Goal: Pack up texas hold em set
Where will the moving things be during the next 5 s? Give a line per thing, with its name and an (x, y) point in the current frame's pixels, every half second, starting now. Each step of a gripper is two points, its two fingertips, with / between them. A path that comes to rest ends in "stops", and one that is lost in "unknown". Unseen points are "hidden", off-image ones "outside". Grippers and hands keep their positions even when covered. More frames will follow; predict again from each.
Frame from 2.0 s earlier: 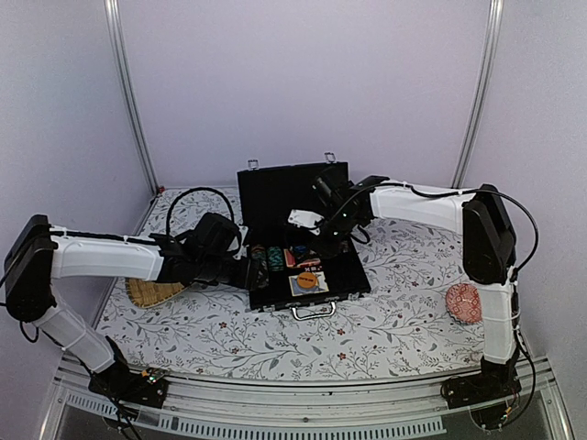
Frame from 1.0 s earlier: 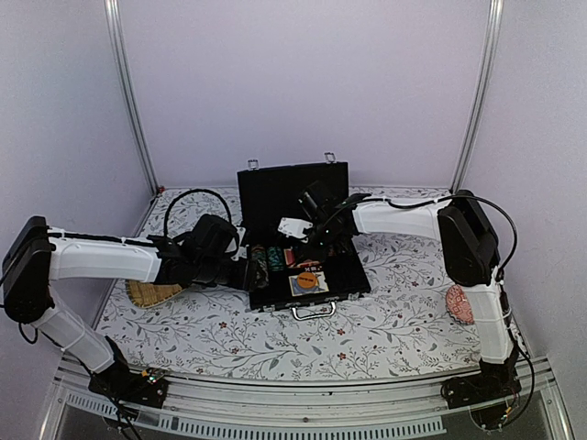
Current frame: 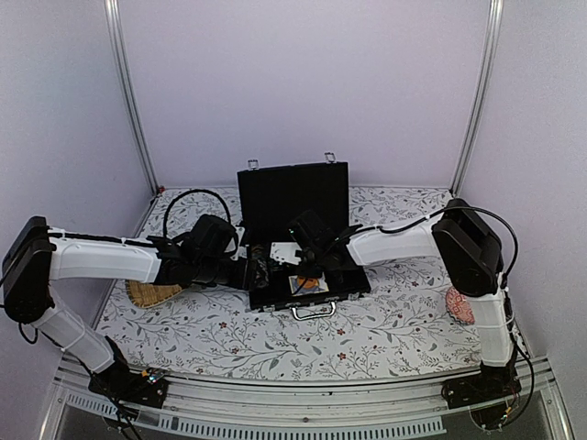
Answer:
black poker case: (301, 238) (301, 238) (301, 238) (301, 238) (302, 245) (305, 260) (307, 269) stops
robot's left gripper: (245, 273)/(264, 276) (244, 274)/(263, 277) (223, 236)/(248, 237) (195, 158)/(212, 150) (237, 171)/(247, 164) (251, 188)/(260, 183) (256, 224)/(267, 221) (306, 273)/(307, 273) stops
robot's right gripper: (301, 255)/(301, 254) (304, 251)/(305, 249) (340, 219)/(351, 203) (369, 231)/(380, 221) (371, 228)/(382, 218) (378, 221)/(390, 212) (396, 208)/(408, 199) (369, 276)/(377, 265) (363, 285)/(371, 273) (365, 309)/(373, 292) (370, 289)/(370, 288)

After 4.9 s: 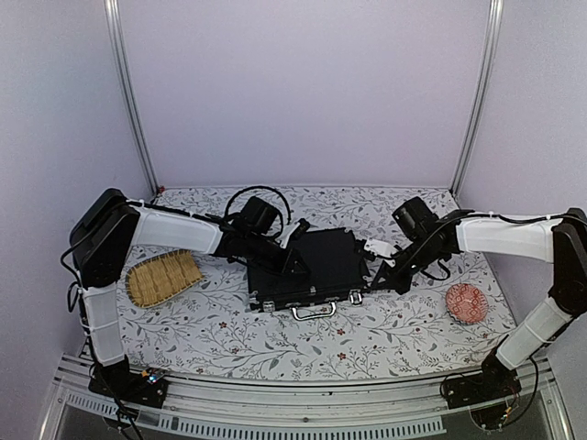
black poker case: (307, 269) (307, 269) (307, 269) (307, 268) (307, 268) (307, 268) (318, 263) (319, 258) stops
robot's left gripper: (309, 275)/(309, 275) (309, 275)/(309, 275) (309, 275)/(309, 275) (309, 274)/(309, 274) (283, 256)/(292, 258) (232, 287)/(250, 281) (261, 273)/(276, 267) (269, 248)/(285, 244) (255, 229)/(268, 228) (273, 263)/(273, 263) (274, 275)/(274, 275)
robot's right gripper: (372, 288)/(373, 287) (358, 305)/(358, 304) (357, 303)/(357, 302) (362, 294)/(363, 293) (361, 272)/(364, 262) (365, 254)/(375, 244) (365, 267)/(373, 260) (371, 276)/(379, 268) (376, 251)/(383, 241) (359, 258)/(359, 258) (356, 265)/(357, 264)

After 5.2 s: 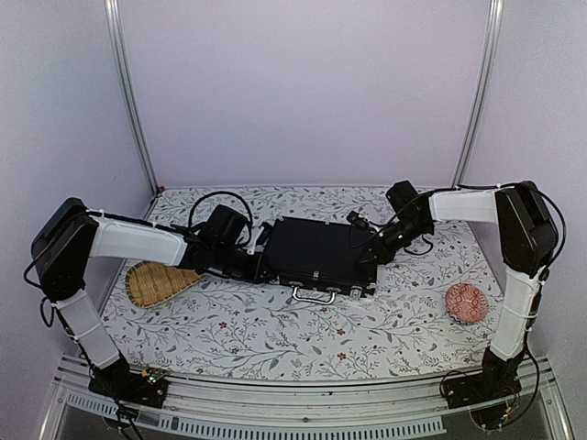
robot's left gripper: (276, 277)/(276, 277) (275, 294)/(275, 294) (274, 291)/(274, 291) (276, 289)/(276, 289) (267, 286)/(267, 286) (276, 281)/(276, 281) (274, 283)/(274, 283) (251, 243)/(263, 245) (202, 204)/(234, 209) (187, 204)/(219, 211) (185, 203)/(217, 209)
robot's right gripper: (356, 265)/(357, 264) (356, 265)/(356, 264) (355, 265)/(355, 265) (354, 265)/(355, 264) (354, 265)/(354, 264) (353, 265)/(354, 264) (353, 265)/(354, 264) (362, 257)/(363, 254) (396, 203)/(422, 183) (411, 206)/(441, 195) (412, 201)/(443, 190)

